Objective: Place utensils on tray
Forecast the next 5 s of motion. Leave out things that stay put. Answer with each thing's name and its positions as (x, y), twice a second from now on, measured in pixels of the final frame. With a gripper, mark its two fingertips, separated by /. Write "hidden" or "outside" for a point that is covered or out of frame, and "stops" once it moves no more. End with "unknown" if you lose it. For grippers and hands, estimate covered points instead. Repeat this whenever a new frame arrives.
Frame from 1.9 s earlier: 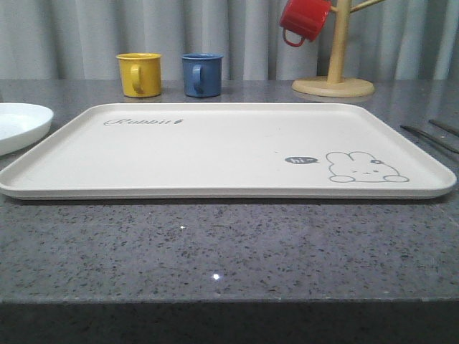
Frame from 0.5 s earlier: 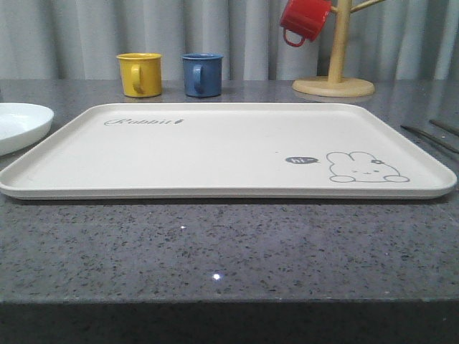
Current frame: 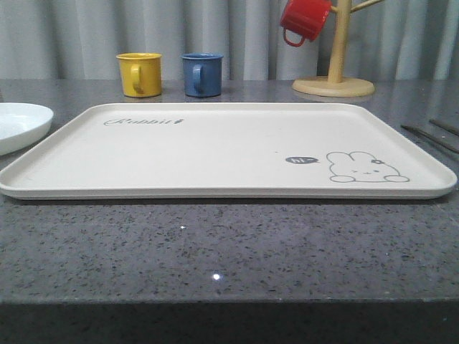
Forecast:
white plate: (14, 128) (14, 128) (14, 128) (16, 128) (19, 128) (20, 108) (57, 75) (123, 110) (150, 146) stops
robot's left gripper: outside outside outside outside outside outside outside (80, 85)/(80, 84) (80, 106)/(100, 98) outside/(44, 2) outside

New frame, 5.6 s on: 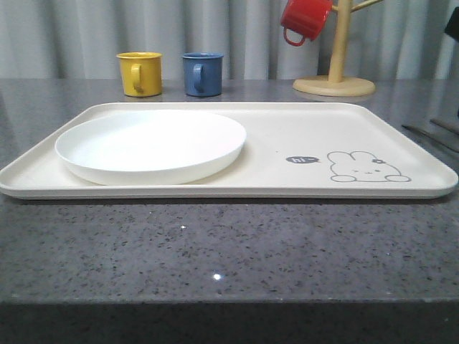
metal fork: (438, 142) (438, 142) (434, 130) (425, 101) (365, 120) (304, 139) (294, 147) stops
robot's right gripper: outside (441, 139)/outside (451, 147)/outside (442, 112)/(449, 113) (302, 104)/(309, 105) (288, 126)/(295, 127) (286, 112)/(310, 116) (411, 78)/(440, 77) outside outside outside

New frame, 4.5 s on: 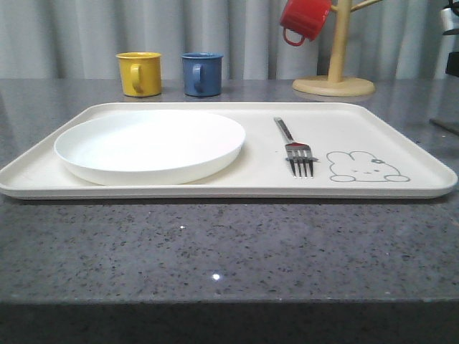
pair of metal chopsticks: (448, 128) (449, 128) (450, 128) (440, 124) (393, 114) (350, 128) (328, 143) (328, 148) stops
robot's right gripper: outside outside outside outside (396, 108)/(409, 109) (348, 125)/(361, 128) (327, 136)/(340, 140) (330, 136)/(350, 141) (428, 59)/(453, 60) outside outside

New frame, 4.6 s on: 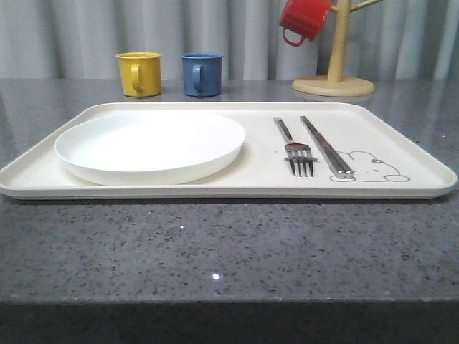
metal spoon: hidden hidden hidden hidden hidden hidden (422, 109) (396, 134) (383, 153) stops
robot's right gripper: outside outside outside outside outside outside (409, 99)/(415, 100) (381, 126)/(387, 127) (366, 138)/(381, 141) (362, 129)/(391, 133) (373, 54)/(402, 54)

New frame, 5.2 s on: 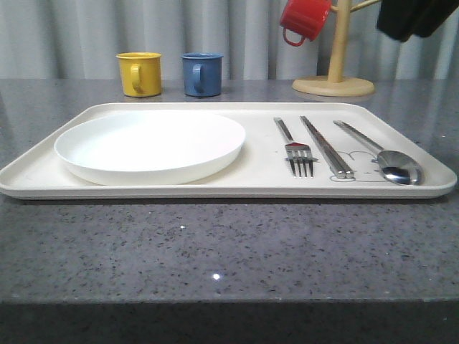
robot's right gripper: (397, 21)/(428, 20) outside outside outside outside stops

